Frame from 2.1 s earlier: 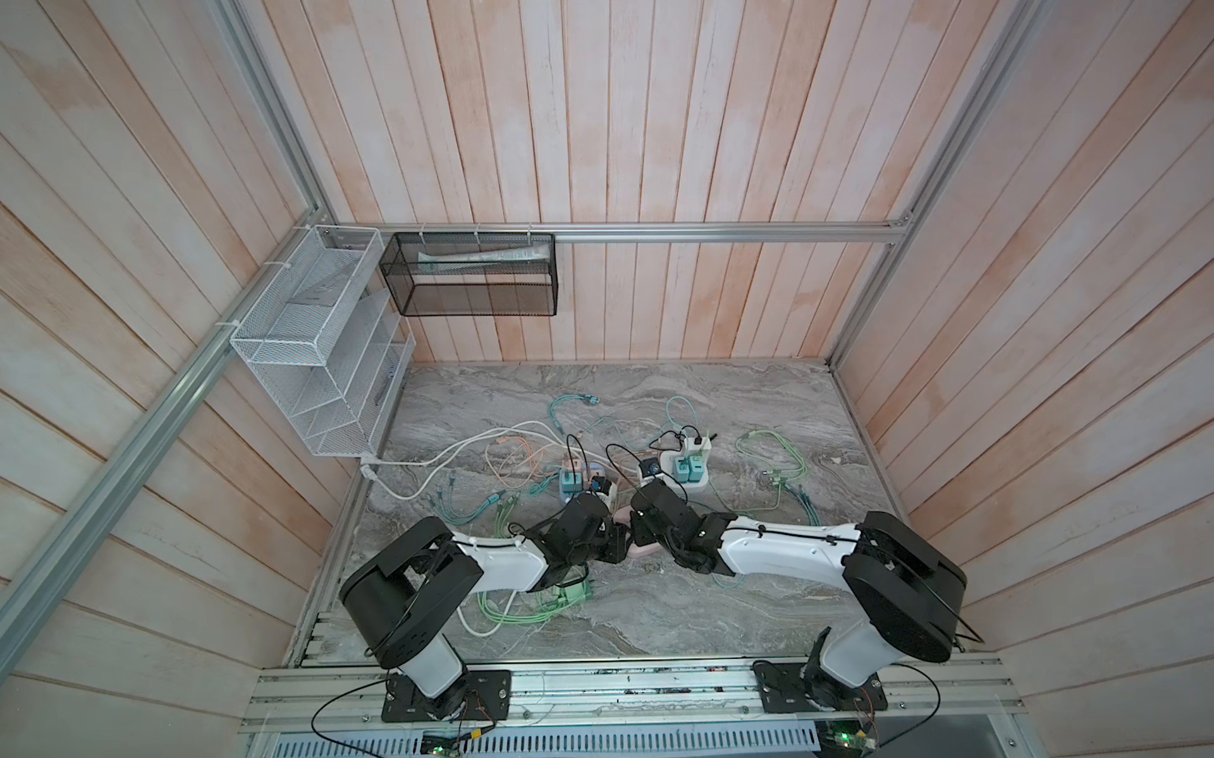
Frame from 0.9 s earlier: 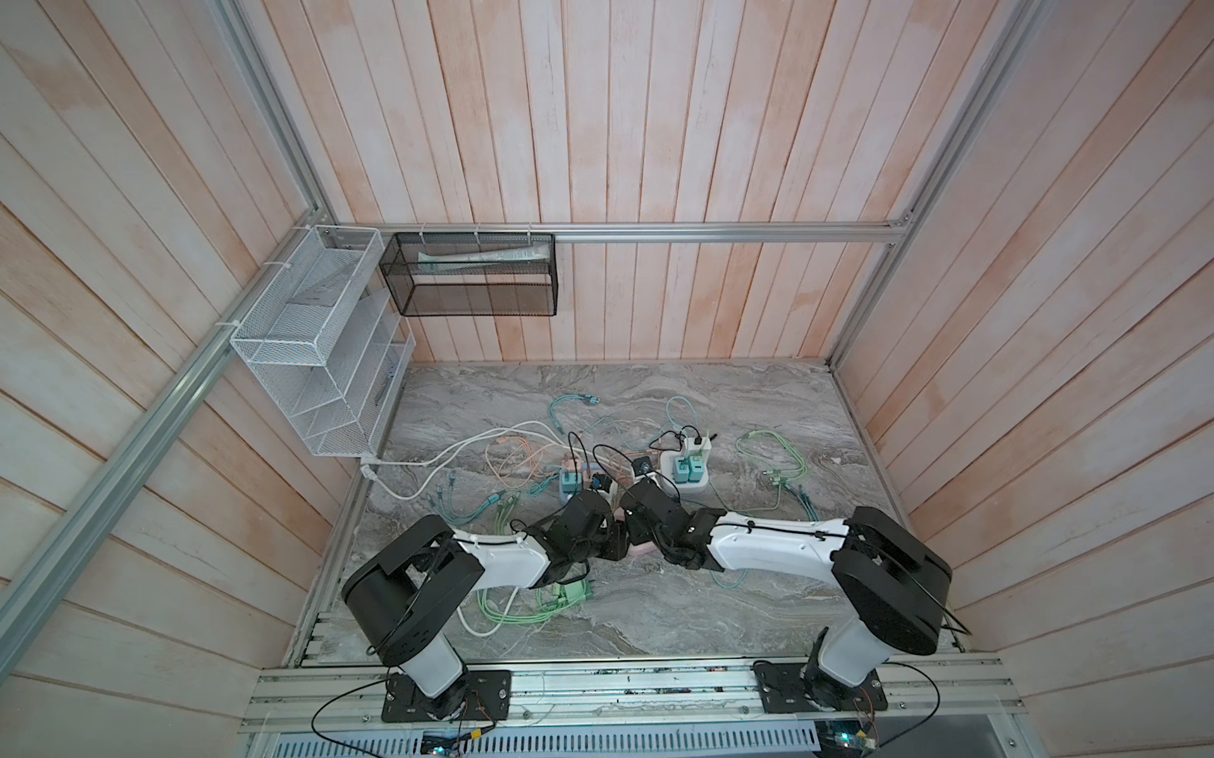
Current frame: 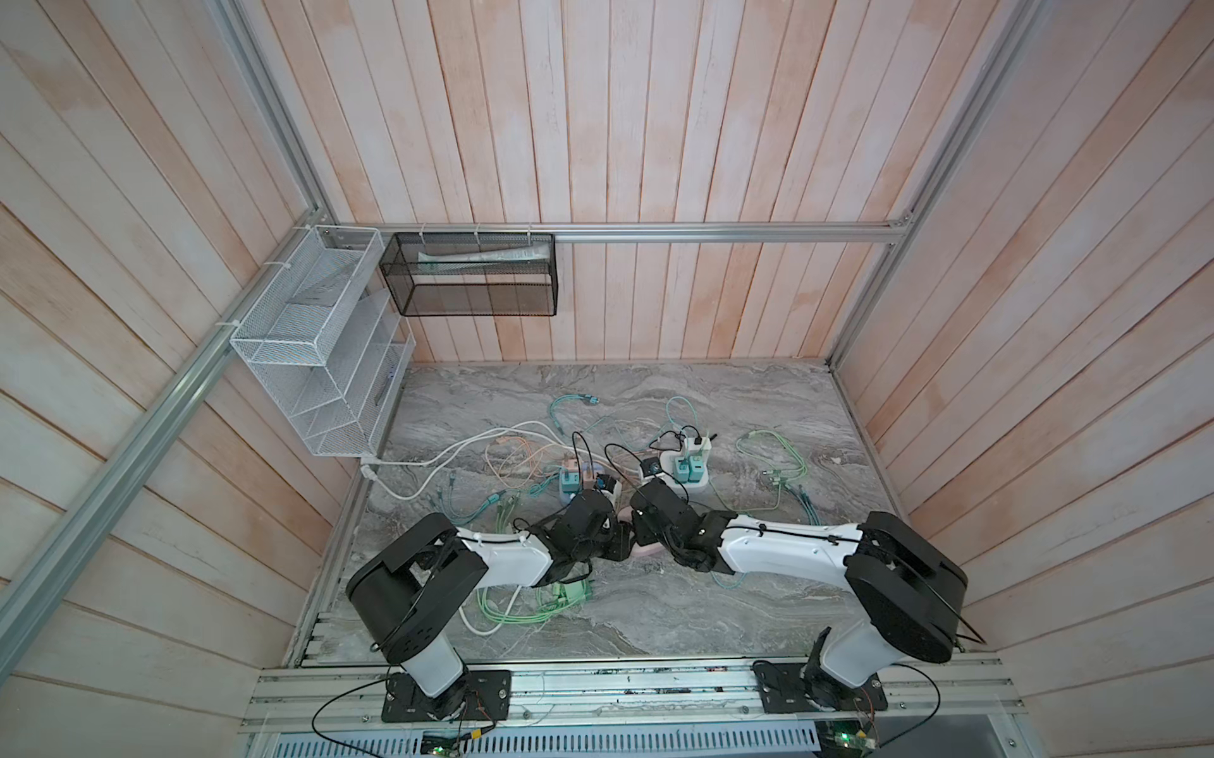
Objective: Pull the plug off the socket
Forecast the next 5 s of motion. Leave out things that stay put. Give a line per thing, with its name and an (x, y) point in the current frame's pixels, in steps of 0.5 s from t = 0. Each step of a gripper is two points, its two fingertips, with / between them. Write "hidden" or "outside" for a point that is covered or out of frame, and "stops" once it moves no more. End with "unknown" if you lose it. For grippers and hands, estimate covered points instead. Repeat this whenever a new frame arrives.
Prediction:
teal plug: hidden hidden hidden hidden hidden hidden (660, 504) (687, 510) (696, 519) (690, 531) (689, 532)
right gripper: (634, 532)/(634, 512) (628, 531)/(627, 510) (625, 531)/(623, 510) (629, 532)/(628, 511) (634, 532)/(634, 510) (637, 531)/(637, 508) (654, 529)/(653, 506) (685, 531)/(679, 510) (696, 534)/(689, 514) (694, 544)/(689, 523) (694, 548)/(689, 525)

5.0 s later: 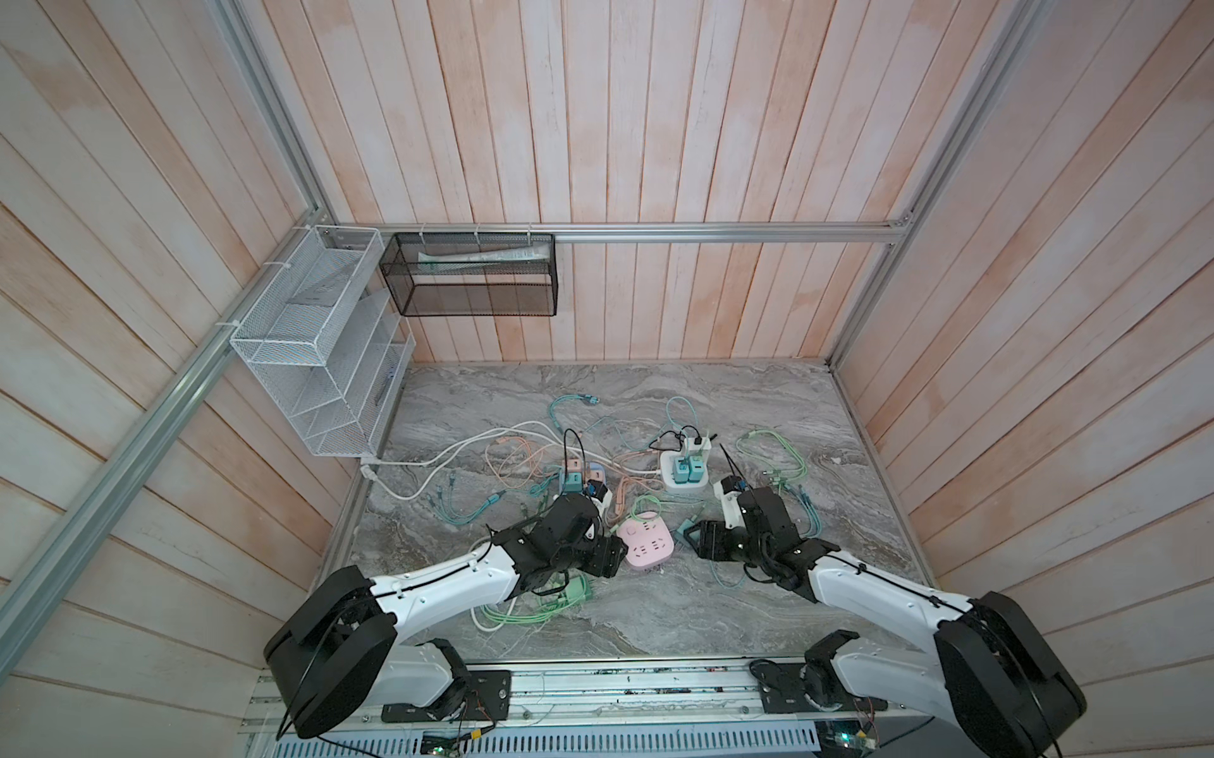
left gripper: (620, 538)/(620, 559) (618, 525)/(616, 551) (608, 512)/(607, 539) (584, 495)/(584, 521) (570, 478)/(573, 505) (571, 466)/(573, 490) (573, 461)/(576, 486) stops
right gripper: (694, 548)/(689, 525) (702, 542)/(692, 519) (689, 535)/(675, 511) (669, 521)/(651, 497) (641, 509)/(617, 491) (618, 501)/(595, 490) (612, 496)/(591, 486) (607, 492)/(588, 483) stops

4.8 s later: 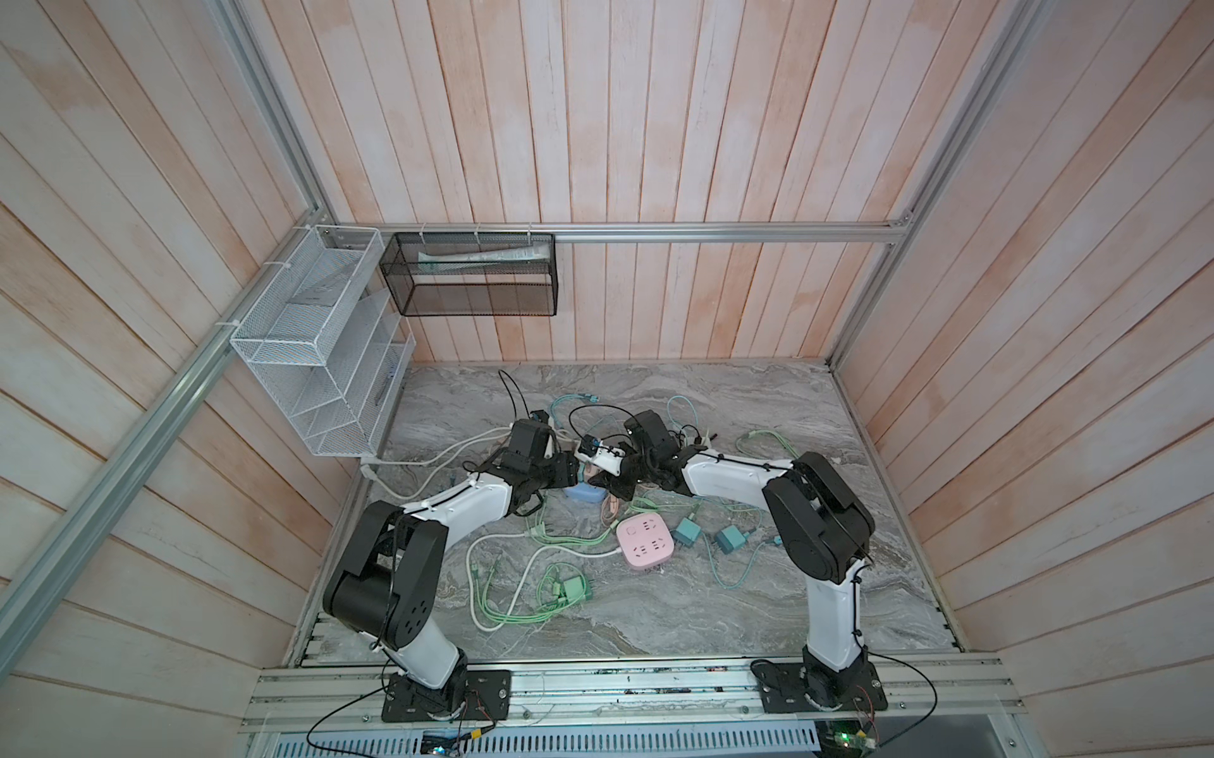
right gripper: (603, 487)/(588, 478) (601, 483)/(586, 474) (607, 483)/(592, 474) (619, 483)/(604, 474) (622, 486)/(606, 477) (619, 491)/(602, 481) (625, 489)/(606, 477) (629, 478)/(609, 463) (615, 484)/(594, 469) stops

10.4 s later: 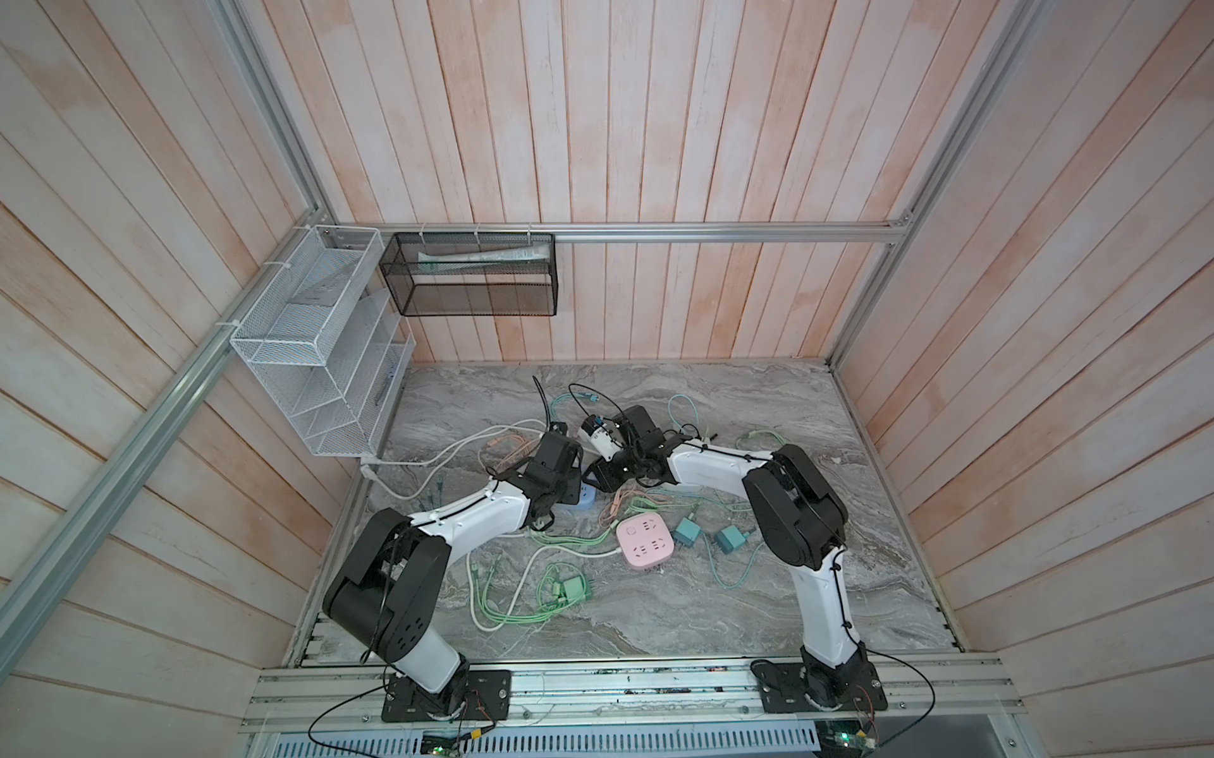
left gripper: (573, 466)/(579, 487) (561, 476)/(567, 496) (546, 484)/(552, 505) (545, 485)/(550, 506) (547, 486)/(552, 507) (548, 491)/(553, 512) (544, 491)/(550, 512) (543, 487)/(548, 510) (552, 474)/(558, 498) (575, 462)/(580, 485) (576, 458)/(587, 477)

